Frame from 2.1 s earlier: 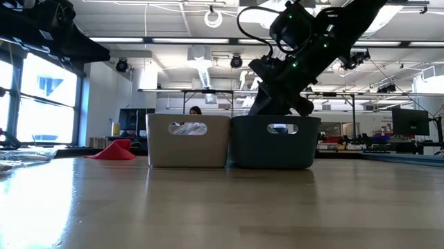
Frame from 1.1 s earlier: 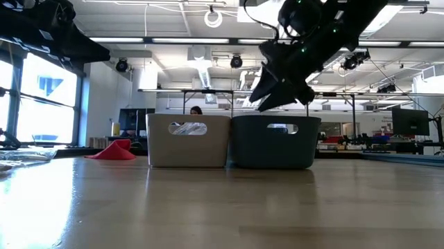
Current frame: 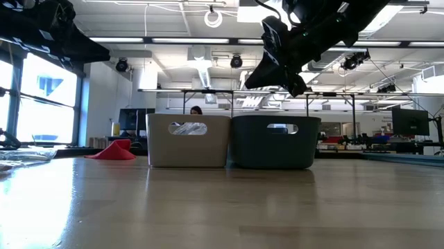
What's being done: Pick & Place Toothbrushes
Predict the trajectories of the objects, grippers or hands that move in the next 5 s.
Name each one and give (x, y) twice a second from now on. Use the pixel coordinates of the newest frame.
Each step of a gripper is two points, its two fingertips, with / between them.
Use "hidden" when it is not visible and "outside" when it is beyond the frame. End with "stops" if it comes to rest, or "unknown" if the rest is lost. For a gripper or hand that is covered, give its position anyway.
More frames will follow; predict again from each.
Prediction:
robot's left gripper: (110, 58)/(110, 54) (110, 60)/(109, 55) (112, 51)/(110, 46) (112, 49)/(110, 41) (112, 47)/(111, 38) (112, 47)/(112, 37) (93, 98)/(98, 90) (57, 124)/(66, 122) (36, 136)/(45, 134) (35, 136)/(46, 134) (33, 148)/(48, 146)
robot's right gripper: (246, 86)/(247, 86) (239, 65)/(239, 65) (263, 23)/(263, 23) (282, 17)/(282, 17) (278, 39)/(278, 39) (277, 41)/(277, 41) (277, 42)/(277, 42) (277, 43)/(277, 43) (277, 50)/(277, 50) stops

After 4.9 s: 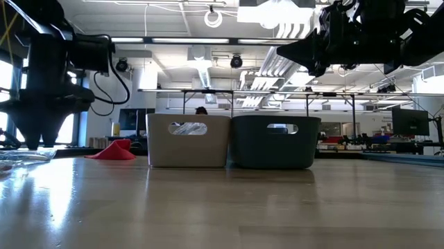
blue toothbrush in clear packaging: (25, 155) (25, 155) (24, 155) (45, 144) (96, 113) (147, 83) (174, 84) (186, 105) (188, 128) (185, 133) (185, 133)
robot's left gripper: (31, 146)/(46, 144) (26, 155)/(40, 154) (14, 163)/(29, 163) (27, 158)/(31, 158) (119, 115)/(122, 112) (176, 57)/(177, 53) (196, 74)/(197, 71) (205, 95)/(206, 92) (205, 116)/(207, 113) (202, 120)/(208, 113) (213, 106)/(218, 97)

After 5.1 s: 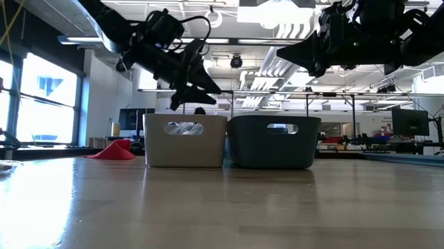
robot's left gripper: (215, 104)/(220, 94) (215, 101)/(220, 92) (215, 100)/(220, 92) (192, 115)/(198, 109) (164, 115)/(169, 106) (104, 101)/(112, 86) (3, 103)/(24, 90) (17, 95)/(39, 79) (27, 96)/(49, 81) (3, 116)/(30, 108) outside

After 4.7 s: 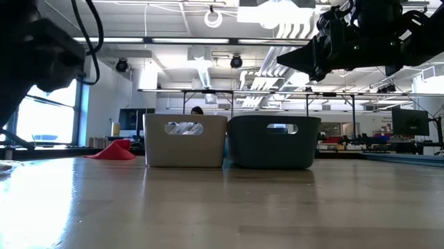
robot's left gripper: outside outside outside/(1, 144) outside outside outside outside outside outside/(9, 166) outside/(1, 179) outside

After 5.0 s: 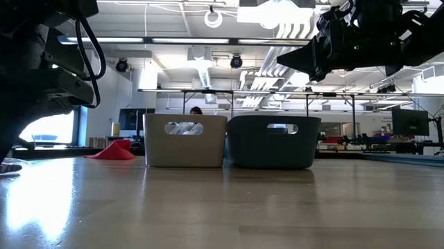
purple toothbrush in clear packaging: (3, 168) (4, 168) (39, 151) (118, 124) (187, 88) (217, 70) (225, 65) (234, 60) (235, 57) stops
robot's left gripper: outside outside (60, 158)/(62, 157) (164, 123)/(166, 122) (215, 68)/(215, 65) (240, 39)/(240, 38) (242, 32)/(242, 31) (242, 30)/(242, 29) (242, 31)/(242, 29) (242, 30)/(242, 29) (241, 35)/(242, 29)
robot's right gripper: (277, 60)/(277, 60) (277, 60)/(277, 60) (277, 60)/(277, 60) (277, 61)/(277, 61) (277, 61)/(277, 61) (277, 55)/(277, 55) (275, 51)/(274, 54) (248, 50)/(247, 59) (231, 52)/(228, 61) (230, 58)/(229, 59) (230, 59)/(229, 60)

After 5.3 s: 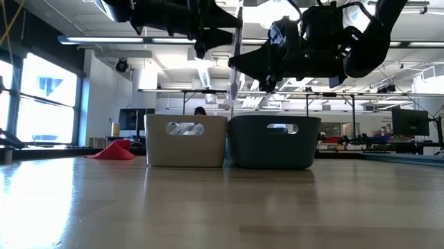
purple toothbrush in clear packaging: (236, 56) (243, 64) (251, 71) (256, 86) (259, 105) (263, 124) (264, 128) hidden hidden hidden hidden
robot's left gripper: (240, 40)/(242, 28) (215, 25)/(214, 9) (198, 40)/(199, 27) (199, 39)/(200, 26) (199, 39)/(200, 26) (199, 39)/(200, 26) (199, 40)/(200, 27) (199, 40)/(200, 28) (199, 40)/(200, 28) (197, 44)/(198, 32) (181, 70)/(182, 59)
robot's right gripper: (230, 60)/(230, 61) (230, 62)/(230, 63) (245, 66)/(245, 67) (254, 98)/(255, 99) (255, 119)/(256, 120) (257, 129)/(258, 130) (257, 132)/(260, 134) (255, 126)/(263, 131) (251, 89)/(253, 94) (245, 84)/(245, 84) (255, 55)/(255, 55)

